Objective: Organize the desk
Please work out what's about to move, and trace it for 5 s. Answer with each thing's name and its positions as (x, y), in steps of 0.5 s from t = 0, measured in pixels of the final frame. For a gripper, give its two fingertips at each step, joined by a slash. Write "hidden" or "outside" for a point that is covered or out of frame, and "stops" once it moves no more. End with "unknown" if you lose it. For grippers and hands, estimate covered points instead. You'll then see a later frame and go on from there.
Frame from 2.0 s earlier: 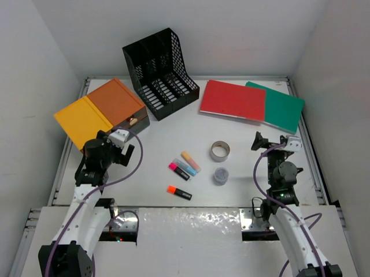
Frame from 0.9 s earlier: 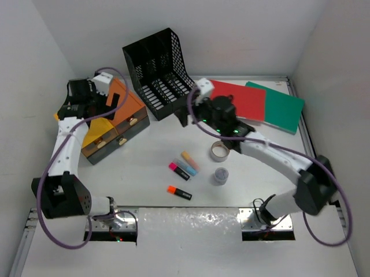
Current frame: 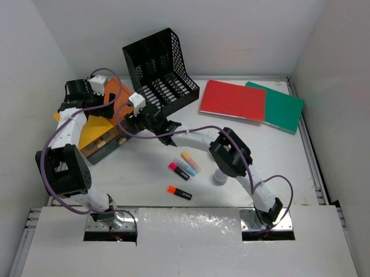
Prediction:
clear drawer of orange box: (126, 114) (126, 114) (130, 118) (139, 127) (143, 131) stops
robot's left gripper: (95, 107)/(114, 112) (95, 106)/(115, 111) (95, 105)/(114, 111) (93, 104)/(113, 109) (94, 104)/(114, 110) (149, 100)/(160, 120) (177, 181)/(170, 202) (182, 189)/(178, 203) (181, 188)/(179, 193) (136, 97)/(140, 101) (122, 102)/(126, 105)
robot's right gripper: (128, 122)/(137, 113) (129, 121)/(135, 116) (133, 124)/(138, 119) (147, 140)/(152, 135) (151, 146)/(165, 129) (208, 143)/(226, 135) (217, 150)/(236, 143) (217, 155)/(236, 148) (219, 153)/(238, 147) stops

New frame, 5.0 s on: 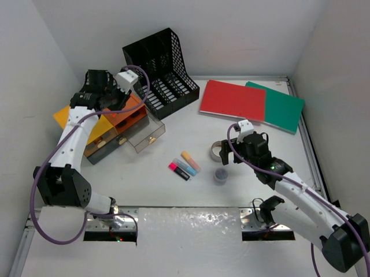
black highlighter with orange cap: hidden (136, 122) (140, 129) hidden (140, 129) (140, 129) (140, 129) hidden hidden (140, 129) (140, 129)
robot's left gripper: (122, 102)/(125, 105) (137, 117)/(140, 120) (136, 118)/(144, 126) (185, 132)/(188, 149) (193, 155)/(190, 169) (195, 153)/(192, 165) (194, 153)/(193, 157) (193, 150)/(193, 153) (187, 126)/(188, 129) (139, 109)/(141, 112) (135, 121)/(139, 127)
robot's right gripper: (220, 152)/(239, 146) (220, 153)/(239, 147) (219, 153)/(238, 147) (222, 154)/(242, 146) (231, 152)/(252, 146) (234, 154)/(255, 148) (234, 154)/(255, 148) (234, 154)/(255, 148) (238, 150)/(260, 145) (233, 151)/(254, 145) (232, 151)/(253, 145)

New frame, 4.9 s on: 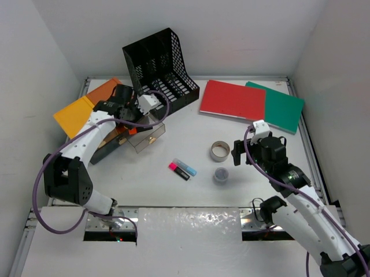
black highlighter with pink cap: (179, 171) (179, 171) (179, 171) (179, 171) (179, 172) (177, 173) hidden (139, 118) hidden (138, 118) (138, 118)
robot's left gripper: (135, 121)/(137, 124) (138, 113)/(146, 124) (188, 152)/(187, 165) (184, 168)/(181, 176) (183, 171)/(179, 179) (182, 174)/(181, 178) (186, 135)/(187, 140) (143, 109)/(146, 113) (138, 109)/(149, 123) (188, 144)/(187, 163) (190, 158)/(186, 174)
robot's right gripper: (232, 151)/(253, 145) (232, 152)/(252, 145) (231, 153)/(251, 146) (232, 153)/(252, 147) (232, 153)/(253, 146) (233, 153)/(253, 146) (233, 152)/(254, 146) (232, 152)/(253, 146) (232, 152)/(253, 147) (234, 153)/(255, 147) (239, 153)/(261, 147)

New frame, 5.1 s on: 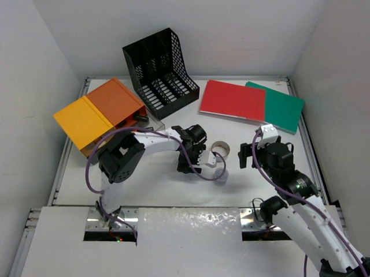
clear drawer of orange box: (144, 132) (144, 132) (144, 132) (144, 132) (144, 132) (144, 132) (130, 118) (126, 114) stops
robot's left gripper: (191, 160)/(187, 174) (193, 152)/(193, 155) (144, 92)/(147, 96) (139, 116)/(144, 125) (127, 90)/(140, 103) (82, 99)/(99, 103) (84, 107)/(100, 112) (85, 107)/(100, 113) (82, 113)/(97, 118) (77, 115)/(92, 121) (77, 115)/(92, 121)
robot's right gripper: (239, 153)/(261, 148) (239, 153)/(261, 147) (237, 152)/(259, 146) (232, 152)/(253, 146) (201, 149)/(209, 144) (156, 142)/(157, 141) (135, 129)/(135, 128) (132, 129)/(133, 128) (96, 156)/(107, 142) (96, 144)/(107, 135) (98, 143)/(104, 139)

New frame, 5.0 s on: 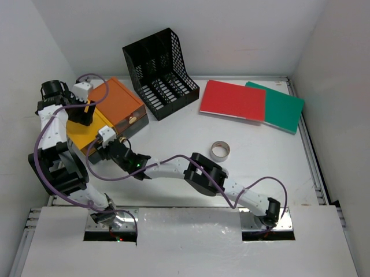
roll of tape: (220, 151) (220, 151) (220, 151) (220, 151) (220, 151) (219, 151) (218, 150) (197, 143) (104, 119) (103, 143) (106, 154)
clear drawer of yellow box: (94, 137) (97, 141) (112, 156) stops
robot's left gripper: (77, 115)/(92, 121) (75, 116)/(91, 121) (72, 117)/(88, 122) (72, 109)/(88, 115) (166, 91)/(176, 107) (215, 133)/(220, 147) (212, 137)/(216, 145) (206, 133)/(207, 134) (94, 108)/(95, 109) (98, 147)/(100, 148) (98, 145)/(106, 149)
robot's right gripper: (97, 144)/(105, 138) (100, 148)/(106, 143) (117, 167)/(123, 160) (129, 172)/(145, 153) (234, 141)/(255, 141) (248, 156)/(266, 162) (249, 152)/(267, 157) stops

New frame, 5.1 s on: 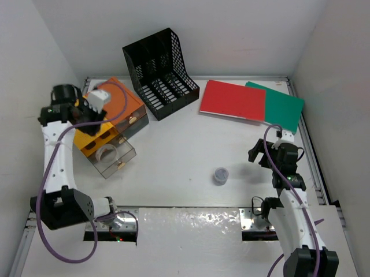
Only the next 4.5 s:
clear drawer of yellow box: (112, 156) (112, 156) (112, 156) hidden (92, 136) stops
robot's left gripper: (92, 125)/(100, 130) (137, 163)/(138, 166) (118, 166)/(120, 169) (104, 144)/(108, 147) (113, 144)/(117, 149) (120, 144)/(123, 156) (127, 140)/(123, 151) (128, 138)/(122, 148) (127, 137)/(121, 149) (134, 122)/(141, 135)
robot's right gripper: (249, 151)/(268, 156) (249, 152)/(267, 156) (249, 153)/(266, 157) (249, 152)/(266, 156) (249, 152)/(266, 156) (248, 153)/(265, 157) (247, 153)/(264, 157) (246, 153)/(263, 157) (245, 153)/(263, 157) (244, 152)/(260, 156)

